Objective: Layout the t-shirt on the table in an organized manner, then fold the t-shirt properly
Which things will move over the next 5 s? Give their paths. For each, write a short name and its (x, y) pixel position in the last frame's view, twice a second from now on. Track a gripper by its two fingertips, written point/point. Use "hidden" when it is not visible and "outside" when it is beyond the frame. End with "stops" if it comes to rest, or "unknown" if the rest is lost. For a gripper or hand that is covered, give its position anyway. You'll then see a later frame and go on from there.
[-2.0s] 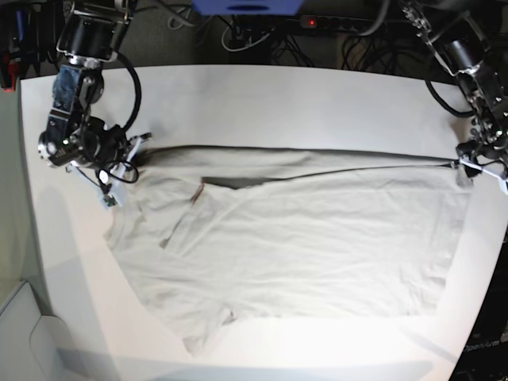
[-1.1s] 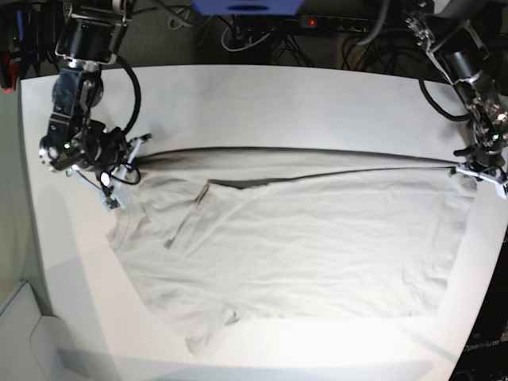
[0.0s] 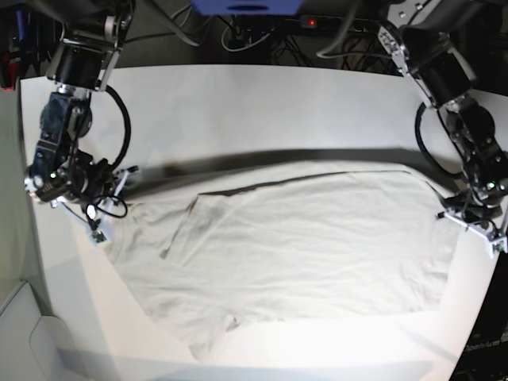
light grey t-shirt: (281, 248) (281, 249) (282, 251) (284, 248) (284, 246) (284, 246) (285, 248) (278, 260) (275, 256) (272, 231) (269, 207)
robot's left gripper: (469, 219)/(468, 220) (472, 212)/(471, 212) (477, 188)/(468, 191) (495, 171)/(472, 178) (483, 160)/(461, 167) (476, 169)/(454, 176) (465, 173)/(465, 173) (486, 233)/(485, 233) (466, 183)/(465, 183) (467, 160)/(466, 160) (467, 141)/(466, 140)
robot's right gripper: (120, 197)/(119, 197) (119, 205)/(118, 206) (117, 202)/(115, 203) (118, 202)/(116, 203) (121, 202)/(119, 202) (121, 198)/(119, 198) (121, 198)/(119, 198) (99, 226)/(98, 226) (96, 214)/(94, 214) (98, 159)/(96, 159) (104, 111)/(102, 112)

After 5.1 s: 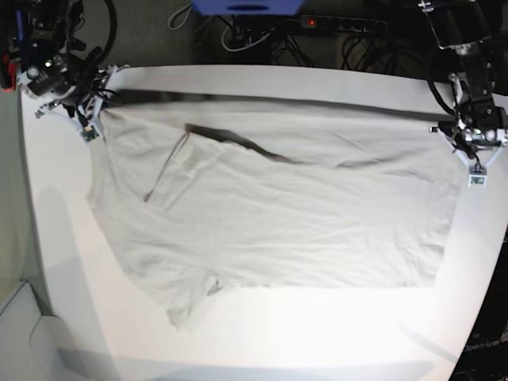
light grey t-shirt: (268, 202) (270, 190) (275, 184) stops
robot's left gripper: (468, 138)/(467, 138) (466, 125)/(465, 125) (476, 122)/(475, 122) (483, 130)/(458, 123) (501, 152)/(476, 147) outside/(466, 216) (493, 235)/(452, 244) (484, 233)/(443, 241) (469, 226)/(429, 233) (472, 240)/(434, 250) (461, 234)/(423, 244)
robot's right gripper: (105, 105)/(103, 106) (105, 91)/(104, 92) (110, 83)/(99, 89) (99, 91)/(76, 100) (69, 143)/(45, 150) (124, 240)/(103, 246) (153, 276)/(134, 278) (142, 250)/(124, 252) (148, 242)/(144, 243) stops

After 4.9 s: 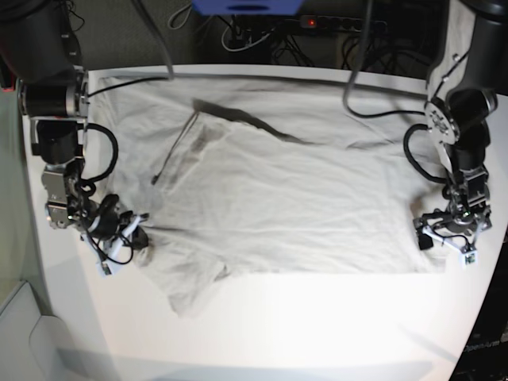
light grey t-shirt: (275, 183) (277, 182) (280, 178) (280, 178) (279, 179) (276, 179) (276, 177) (275, 175) (272, 171) (272, 160) (272, 151)
robot's left gripper: (461, 234)/(423, 244) (442, 233)/(435, 235) (446, 231)/(445, 232) (447, 237)/(446, 237) (469, 226)/(431, 234) (465, 226)/(430, 235) (442, 229)/(440, 229) (443, 233)/(442, 234) (455, 238)/(453, 238) (462, 221)/(460, 221) (464, 217)/(462, 218)
robot's right gripper: (147, 241)/(145, 241) (147, 241)/(145, 242) (147, 242)/(145, 243) (148, 243)/(146, 243) (147, 243)/(145, 243) (145, 243)/(144, 243) (138, 242)/(136, 242) (137, 241)/(135, 242) (129, 242)/(127, 242) (122, 217)/(120, 218) (116, 217)/(114, 218)

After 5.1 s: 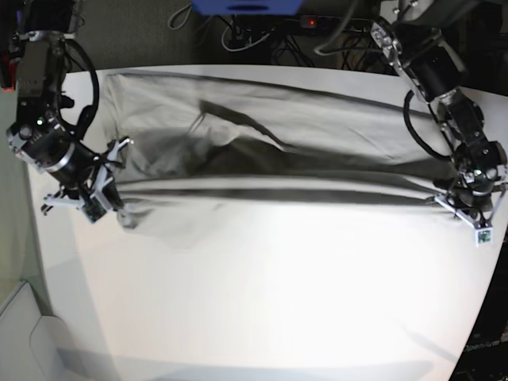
light grey t-shirt: (271, 150) (275, 142) (274, 142) (274, 143) (274, 143) (274, 143) (275, 143) (276, 141) (278, 140) (281, 140) (285, 136)
robot's left gripper: (463, 213)/(462, 214) (461, 204)/(459, 204) (460, 202)/(458, 202) (471, 194)/(446, 198) (481, 186)/(444, 191) (481, 182)/(445, 188) (479, 168)/(443, 174) (485, 147)/(450, 155) (484, 142)/(449, 149) stops
robot's right gripper: (120, 205)/(118, 206) (128, 178)/(126, 179) (140, 157)/(138, 158) (140, 155)/(122, 171) (135, 166)/(116, 182) (129, 208)/(110, 221) (170, 220)/(153, 231) (179, 218)/(162, 227) (169, 236)/(168, 236) (154, 201)/(153, 202) (150, 136)/(149, 136)

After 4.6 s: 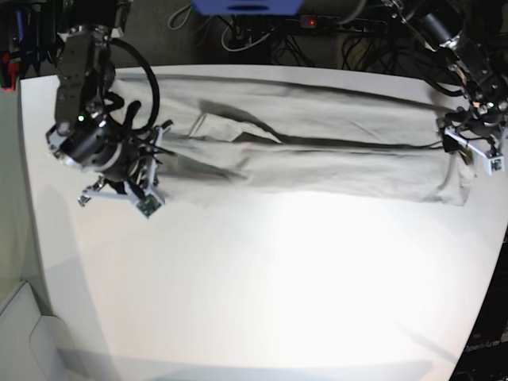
robot's left gripper: (484, 142)/(449, 149) (485, 141)/(450, 148) (485, 142)/(450, 148) (501, 149)/(464, 155) outside/(482, 151) outside/(477, 170) (482, 166)/(449, 176) (486, 155)/(452, 163) (482, 156)/(450, 165) (466, 159)/(455, 162) (468, 160)/(464, 161)
robot's right gripper: (155, 181)/(154, 182) (139, 134)/(138, 135) (142, 116)/(141, 116) (151, 105)/(142, 111) (154, 108)/(138, 118) (154, 107)/(138, 118) (155, 109)/(139, 120) (154, 114)/(139, 124) (153, 120)/(138, 130) (153, 124)/(137, 134) (152, 124)/(136, 135)

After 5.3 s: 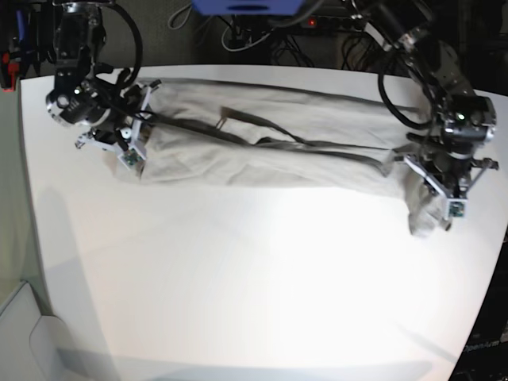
light grey t-shirt: (279, 140) (264, 136) (255, 136) stops
robot's left gripper: (429, 189)/(425, 188) (331, 153)/(327, 151) (289, 157)/(285, 155) (296, 158)/(273, 147) (315, 175)/(281, 161) (341, 155)/(321, 150) (245, 127)/(240, 122) (389, 166)/(371, 162) (418, 158)/(374, 155) (379, 146)/(355, 144) (371, 155)/(370, 155)

